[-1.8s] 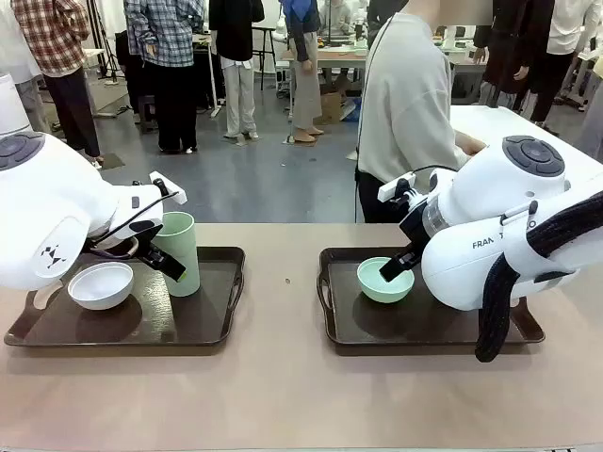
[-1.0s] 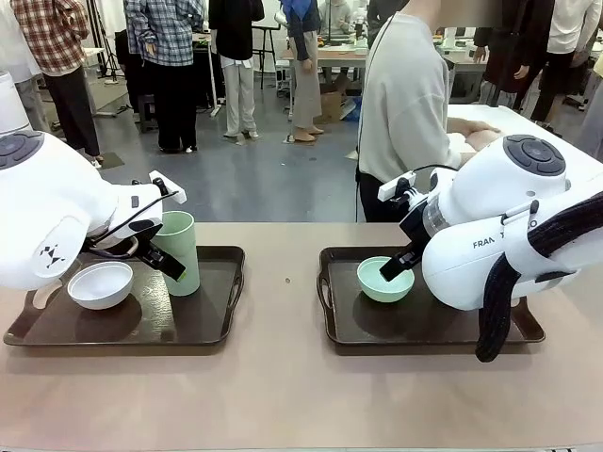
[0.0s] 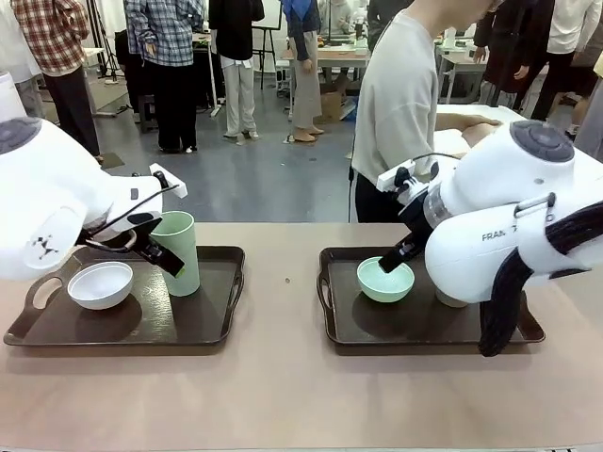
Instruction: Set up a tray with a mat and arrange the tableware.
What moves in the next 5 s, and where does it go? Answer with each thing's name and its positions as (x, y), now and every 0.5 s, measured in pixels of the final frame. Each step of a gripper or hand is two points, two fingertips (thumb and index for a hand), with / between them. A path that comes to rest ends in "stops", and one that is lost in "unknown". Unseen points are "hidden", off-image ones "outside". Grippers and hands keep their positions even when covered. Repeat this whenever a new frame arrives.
pale pink cloth mat: (485, 137) (476, 137) (436, 142) (396, 147) (333, 147) (262, 147) (220, 158) (178, 169) (148, 186) (136, 191) (136, 192)
hand on the left: (479, 148)/(490, 152) (470, 138)/(480, 143) (421, 139)/(425, 145) (372, 139)/(371, 146) (310, 135)/(305, 140) (245, 132)/(237, 134) (205, 142)/(198, 142) (166, 152)/(158, 151) (128, 169)/(118, 169) (107, 176)/(97, 176) (107, 176)/(97, 177)
hand on the right: (483, 126)/(502, 123) (469, 125)/(486, 123) (441, 130)/(453, 131) (412, 135)/(420, 139) (358, 138)/(362, 144) (293, 141)/(294, 149) (252, 154)/(252, 163) (211, 168)/(209, 177) (192, 175)/(191, 186) (182, 175)/(186, 186) (182, 175)/(186, 185)
robot's left gripper: (176, 272)/(145, 251) (154, 289)/(116, 264) (151, 303)/(111, 280) (145, 300)/(105, 277) (86, 259)/(59, 259) (44, 226)/(42, 251) (4, 231)/(0, 264) outside stops
robot's right gripper: (417, 244)/(385, 266) (453, 252)/(417, 279) (492, 290)/(453, 319) (503, 289)/(463, 314) (579, 277)/(549, 266) outside/(599, 223) outside outside stops

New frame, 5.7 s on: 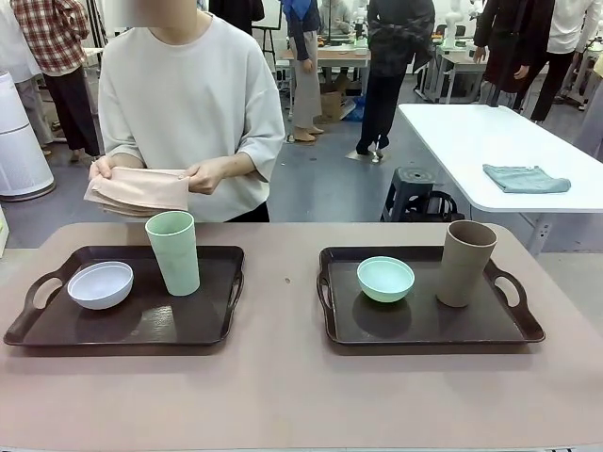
pale pink cloth mat: (138, 192) (140, 180) (175, 188) (162, 193) (177, 192) (178, 191) (180, 186) (182, 180) (177, 174) (146, 162) (164, 157)
hand on the left: (107, 177)/(96, 178) (123, 145)/(112, 144) (156, 154)/(146, 158) (168, 144)/(162, 159) (167, 145)/(162, 165) (164, 146)/(155, 161) (139, 139)/(130, 150) (115, 132)/(105, 138) (98, 119)/(90, 121) (114, 78)/(115, 83) (146, 77)/(144, 85)
hand on the right: (183, 174)/(187, 184) (190, 185)/(191, 199) (168, 153)/(164, 167) (172, 146)/(176, 160) (177, 148)/(178, 158) (184, 151)/(185, 160) (212, 158)/(214, 166) (239, 164)/(244, 173) (256, 173)/(262, 182) (233, 188)/(232, 197) (198, 138)/(188, 144)
robot's left gripper: outside outside (19, 238)/(2, 264) (43, 233)/(2, 252) (48, 217)/outside (47, 214)/outside (50, 216)/outside (59, 225)/(7, 227) (59, 240)/(14, 240) (70, 246)/(27, 247) (70, 246)/(27, 246)
robot's right gripper: outside outside outside (516, 177)/(497, 157) (405, 182)/(380, 186) (384, 185)/(362, 195) (376, 176)/(360, 196) (294, 186)/(289, 214) (250, 217)/(247, 237) (226, 227)/(221, 246) (222, 228)/(217, 247)

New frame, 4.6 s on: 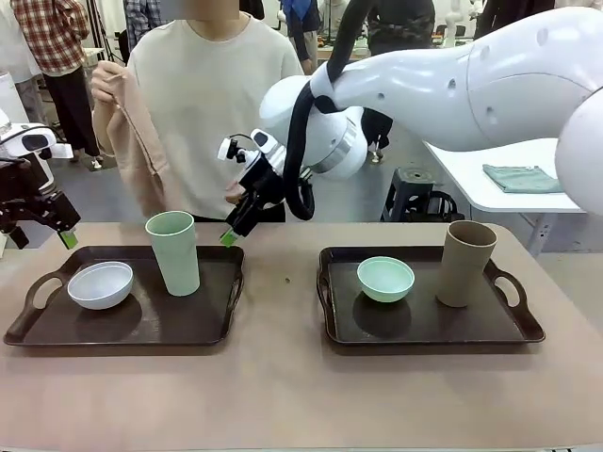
white bowl: (101, 285) (101, 285) (101, 285) (101, 285) (101, 285) (101, 285) (101, 285) (101, 285) (100, 284) (95, 280) (66, 233)
light green cup: (174, 252) (174, 252) (174, 252) (174, 252) (174, 252) (173, 251) (173, 251) (171, 250) (172, 247) (173, 236) (169, 189)
pale pink cloth mat: (139, 160) (170, 156) (184, 169) (187, 174) (179, 188) (182, 188) (183, 186) (182, 182) (183, 172) (174, 146) (180, 143)
hand on the left: (117, 70)/(121, 75) (153, 78)/(150, 88) (155, 116)/(149, 123) (169, 123)/(163, 132) (178, 133)/(174, 146) (177, 134)/(175, 146) (164, 134)/(163, 144) (139, 131)/(136, 138) (96, 112)/(90, 114) (75, 62)/(79, 70) (78, 55)/(82, 62)
hand on the right: (228, 191)/(226, 200) (190, 125)/(178, 131) (187, 122)/(184, 129) (190, 129)/(187, 135) (187, 134)/(183, 141) (185, 136)/(181, 142) (195, 141)/(192, 148) (221, 143)/(218, 151) (260, 123)/(256, 127) (265, 80)/(261, 83) (268, 85)/(264, 89)
robot's left gripper: (70, 246)/(27, 247) (70, 247)/(27, 247) (78, 253)/(36, 251) (88, 262)/(50, 260) (96, 270)/(60, 268) (105, 275)/(69, 272) (105, 284)/(69, 281) (90, 290)/(83, 290) (84, 288)/(80, 288) (74, 282)/(72, 282) (45, 242)/(43, 242)
robot's right gripper: (229, 225)/(224, 243) (220, 229)/(217, 249) (212, 233)/(213, 254) (198, 244)/(196, 264) (190, 247)/(186, 268) (183, 254)/(178, 275) (177, 255)/(173, 276) (175, 256)/(171, 274) (170, 266)/(170, 268) (177, 242)/(174, 260) (170, 188)/(166, 210)

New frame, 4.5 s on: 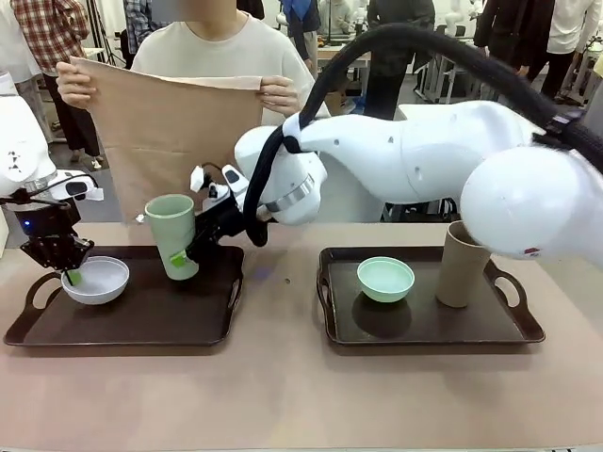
white bowl: (95, 280) (66, 233) (48, 204) stops
light green cup: (173, 236) (169, 189) (167, 163) stops
pale pink cloth mat: (174, 146) (180, 143) (180, 139) (161, 177) (133, 242) (123, 290) (126, 314) stops
hand on the left: (75, 62)/(79, 70) (78, 55)/(82, 62) (74, 50)/(78, 57) (50, 118)/(50, 125) (18, 232)/(10, 238) (5, 287)/(3, 296) (28, 265)/(15, 271) (81, 242)/(69, 249) (125, 209)/(115, 214) outside (150, 233)/(144, 241)
hand on the right: (265, 80)/(261, 83) (268, 85)/(264, 89) (267, 89)/(263, 93) (252, 146)/(251, 152) (232, 242)/(235, 251) (225, 287)/(229, 295) (241, 264)/(245, 274) (239, 242)/(248, 247) (256, 212)/(262, 218) (291, 223)/(296, 234) (285, 225)/(290, 235)
robot's left gripper: (74, 282)/(72, 282) (45, 242)/(43, 242) (24, 205)/(21, 204) (26, 209)/(23, 209) stops
robot's right gripper: (177, 242)/(174, 260) (170, 188)/(166, 210) (173, 176)/(168, 201) stops

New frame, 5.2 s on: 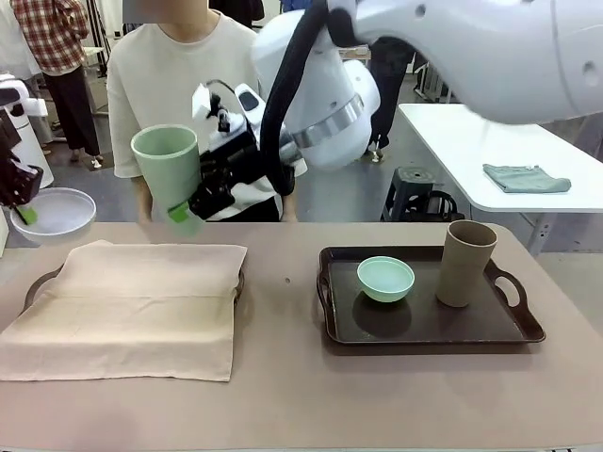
white bowl: (53, 216) (74, 246) (77, 250) (89, 263) (96, 271) (103, 279) (109, 286) stops
light green cup: (171, 179) (176, 230) (174, 233) (180, 251) (178, 256) (175, 260) (173, 264) stops
hand on the left: (150, 233)/(144, 241) (153, 234)/(148, 243) outside outside outside outside (417, 213)/(423, 219) outside (512, 180)/(520, 189) (537, 177)/(543, 187) (538, 175)/(544, 185)
hand on the right: (284, 225)/(289, 235) outside outside outside outside outside outside outside outside outside (508, 164)/(520, 165)
robot's left gripper: (30, 220)/(28, 220) (54, 252)/(52, 253) (57, 258)/(55, 258) (69, 270)/(67, 270) (79, 282)/(77, 282) (88, 286)/(87, 286) (96, 290)/(83, 291) (104, 284)/(67, 286) (97, 278)/(64, 281) (93, 261)/(60, 257) (111, 231)/(75, 220)
robot's right gripper: (176, 191)/(172, 217) (179, 238)/(174, 260) (178, 242)/(172, 263) (182, 261)/(176, 281) (178, 269)/(172, 288) (178, 271)/(173, 290) (178, 270)/(173, 292) (185, 275)/(181, 299) (209, 264)/(202, 286) (264, 242)/(246, 260) (338, 227)/(300, 241)

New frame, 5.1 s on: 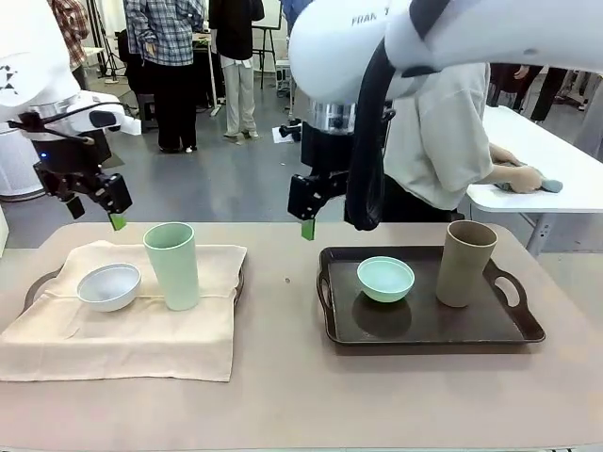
light blue cloth mat: (524, 179) (505, 174) (503, 164) (497, 172) (455, 176) (404, 178) (366, 181) (380, 187) (394, 193) (397, 197) (400, 199)
hand on the left: (537, 174)/(542, 184) (520, 174)/(526, 183) (513, 163)/(521, 172) (488, 168)/(493, 178) (435, 169)/(437, 179) (378, 168)/(376, 178) (334, 169)/(329, 178) (346, 174)/(340, 184) (357, 180)/(351, 189) (361, 184)/(355, 193) (364, 185)/(357, 194)
hand on the right: (509, 164)/(521, 166) (492, 159)/(505, 160) (492, 147)/(509, 147) (494, 155)/(505, 151) (459, 160)/(468, 158) (414, 163)/(424, 165) (382, 167)/(392, 172) (400, 172)/(411, 178) (418, 177)/(430, 184) (423, 182)/(436, 187) (426, 184)/(439, 189)
robot's left gripper: (118, 227)/(82, 217) (148, 216)/(111, 206) (146, 218)/(109, 208) (146, 218)/(109, 208) (146, 218)/(109, 208) (158, 205)/(118, 207) (112, 175)/(72, 191) (57, 170)/(22, 194) (63, 173)/(29, 197) outside outside
robot's right gripper: (349, 223)/(309, 237) (384, 211)/(336, 225) (380, 212)/(332, 227) (380, 212)/(332, 227) (388, 204)/(340, 219) (494, 193)/(442, 195) (563, 195)/(514, 178) outside/(578, 193) outside/(577, 190) outside outside

